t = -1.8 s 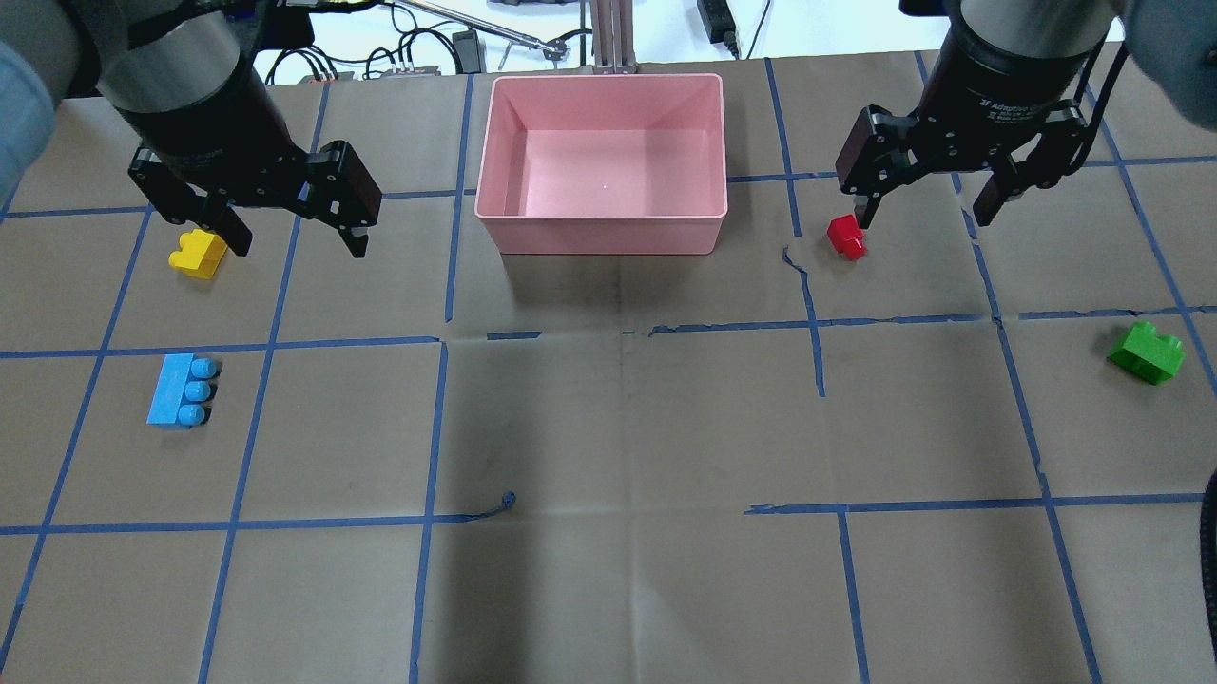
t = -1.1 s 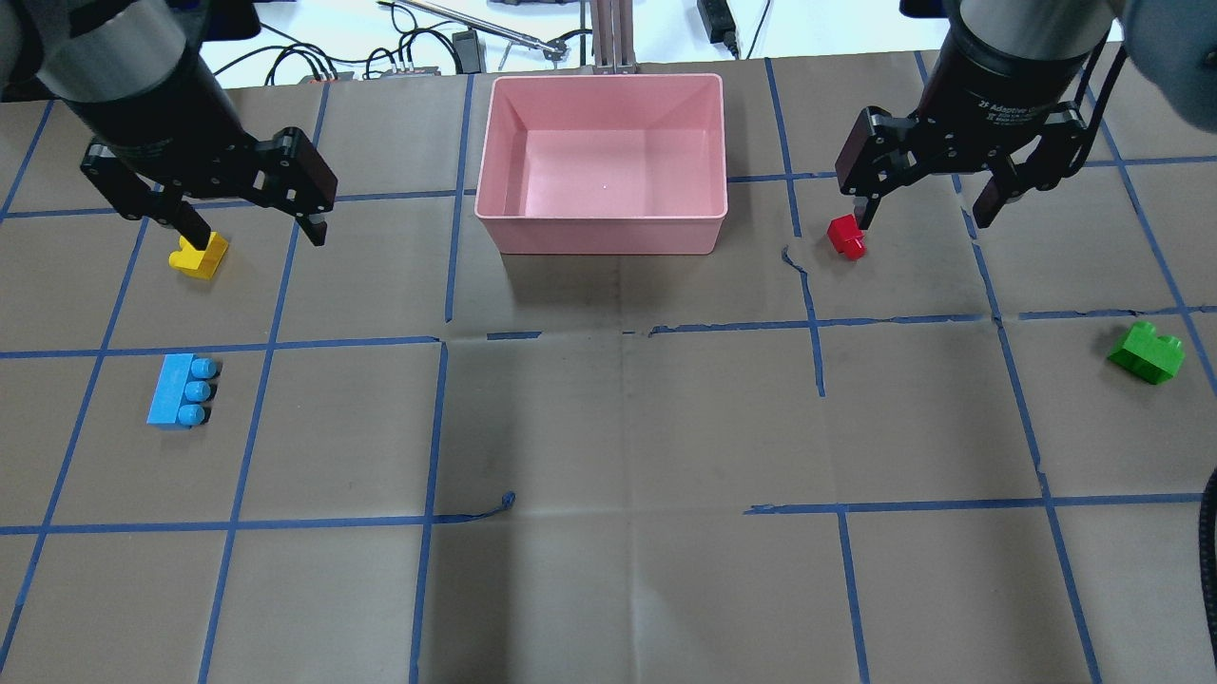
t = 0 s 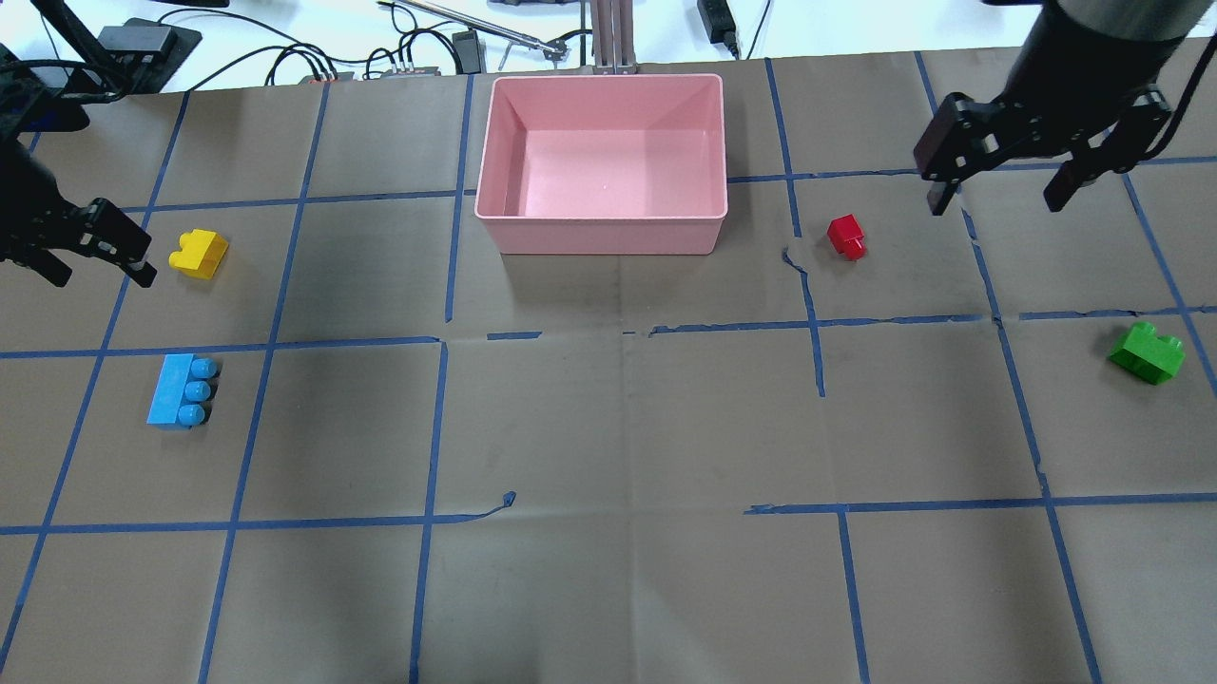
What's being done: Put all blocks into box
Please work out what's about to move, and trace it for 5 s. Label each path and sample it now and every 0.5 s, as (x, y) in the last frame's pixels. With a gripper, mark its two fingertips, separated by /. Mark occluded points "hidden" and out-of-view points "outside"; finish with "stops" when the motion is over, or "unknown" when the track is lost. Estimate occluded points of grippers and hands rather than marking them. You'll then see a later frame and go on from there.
blue block: (183, 389) (183, 389) (183, 389) (176, 394) (218, 338) (268, 270) (319, 201) (419, 159) (522, 146) (576, 176) (601, 190)
green block: (1147, 352) (1147, 352) (1147, 352) (1147, 352) (1147, 352) (1147, 352) (1147, 352) (1147, 352) (1152, 345) (1170, 322) (1180, 256)
robot's left gripper: (72, 281)/(151, 281) (94, 314)/(160, 315) (137, 361)/(198, 362) (160, 385)/(214, 386) (166, 381)/(206, 382) (188, 307)/(227, 311) (296, 187)/(335, 201) (430, 129)/(470, 143) (525, 128)/(564, 142) (542, 127)/(594, 146) (430, 107)/(492, 121)
robot's right gripper: (937, 208)/(1044, 206) (1110, 185)/outside outside outside (1166, 285)/outside (1134, 313)/(1206, 355) (1120, 324)/(1191, 363) (1114, 335)/(1184, 373) (1118, 340)/(1178, 372) (1129, 332)/(1180, 359) (1152, 248)/(1207, 273)

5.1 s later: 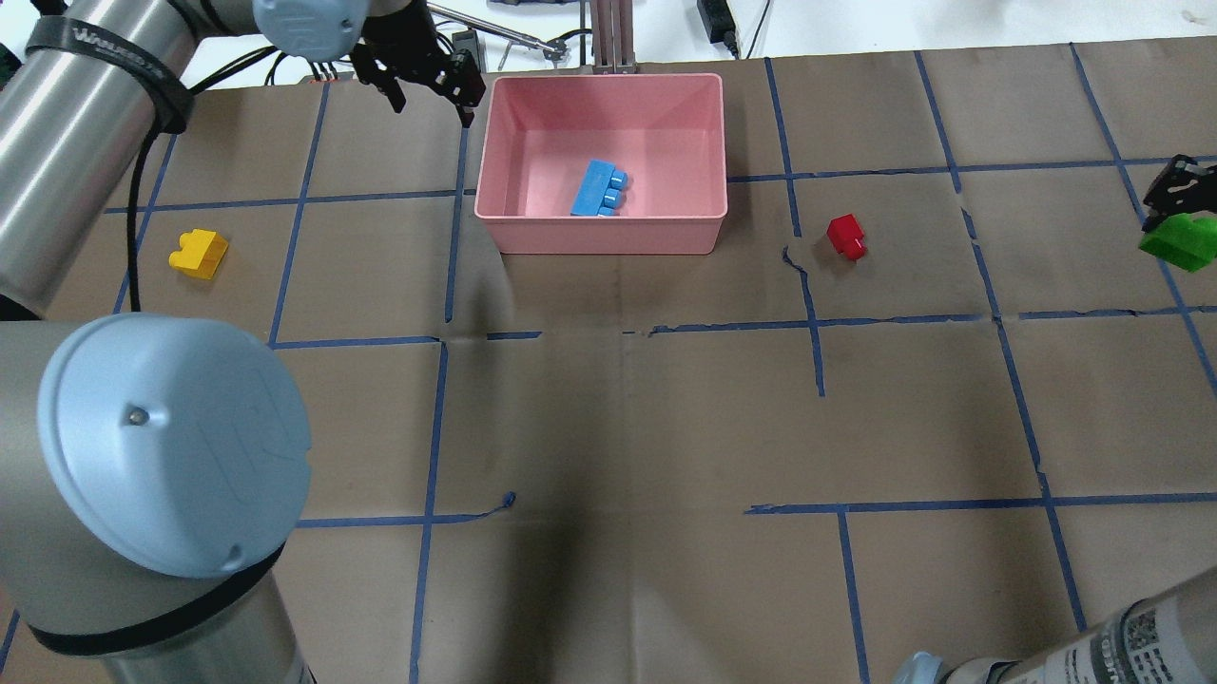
green block: (1181, 239) (1056, 142) (825, 130) (694, 136) (672, 145) (676, 165) stops
yellow block: (198, 253) (198, 253) (198, 253) (198, 253) (199, 256) (207, 219) (308, 166) (452, 152) (510, 170) (518, 194) (521, 205)
robot's left gripper: (405, 109)/(468, 122) (272, 136)/(331, 150) (181, 189)/(236, 200) (172, 233)/(223, 243) (188, 249)/(223, 256) (188, 220)/(222, 227) (296, 150)/(334, 162) (439, 130)/(481, 139) (525, 158)/(565, 169) (506, 150)/(569, 167) (426, 161)/(499, 176)
robot's right gripper: (1147, 229)/(1202, 254) (1018, 135)/(1077, 150) (788, 125)/(842, 132) (655, 143)/(703, 146) (640, 152)/(686, 155) (627, 133)/(689, 137) (647, 116)/(714, 121) (796, 82)/(871, 88) (867, 121)/(941, 126) (839, 213)/(905, 214) (837, 247)/(896, 234)

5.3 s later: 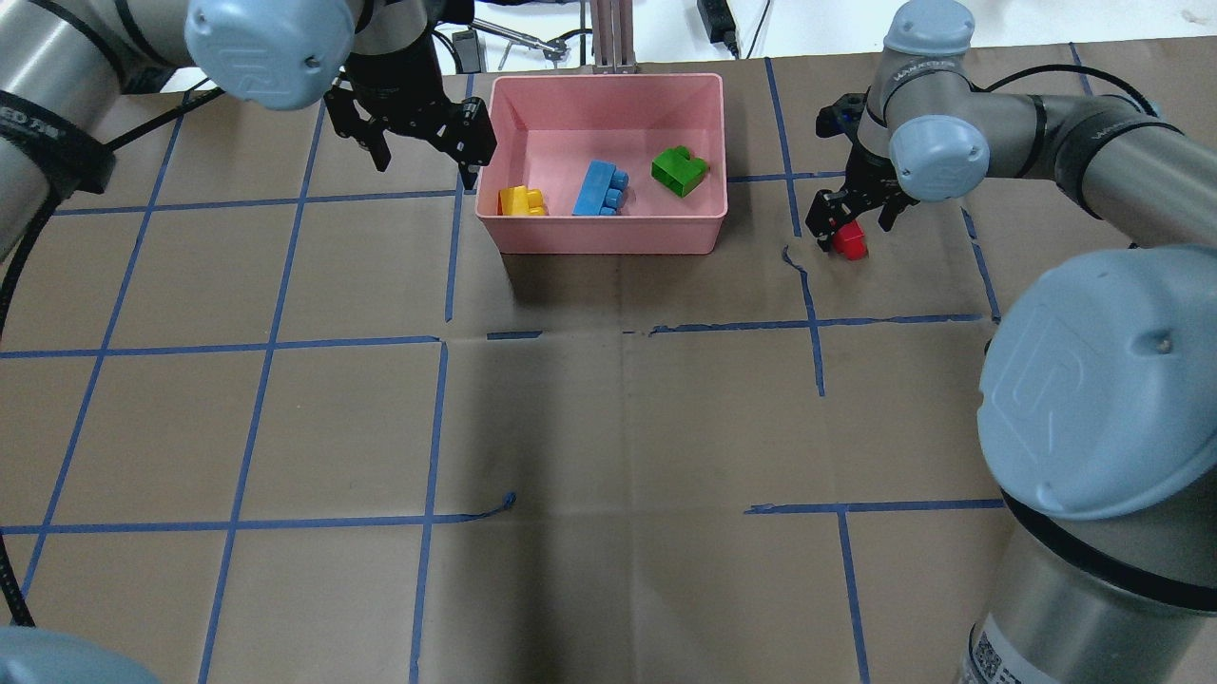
red block: (848, 237) (850, 237) (853, 239) (855, 233) (869, 162) (800, 131) (709, 118) (676, 177) (683, 215) stops
robot's left gripper: (388, 167)/(467, 183) (314, 160)/(405, 173) (285, 177)/(380, 189) stops
robot's right gripper: (825, 250)/(881, 232) (821, 257)/(876, 238) (834, 261)/(869, 248) (841, 254)/(863, 247) (854, 181)/(878, 176) (813, 113)/(840, 113) (692, 141)/(719, 143) (653, 186)/(683, 188) (635, 177)/(701, 182) (681, 147)/(755, 151) (815, 154)/(902, 151)

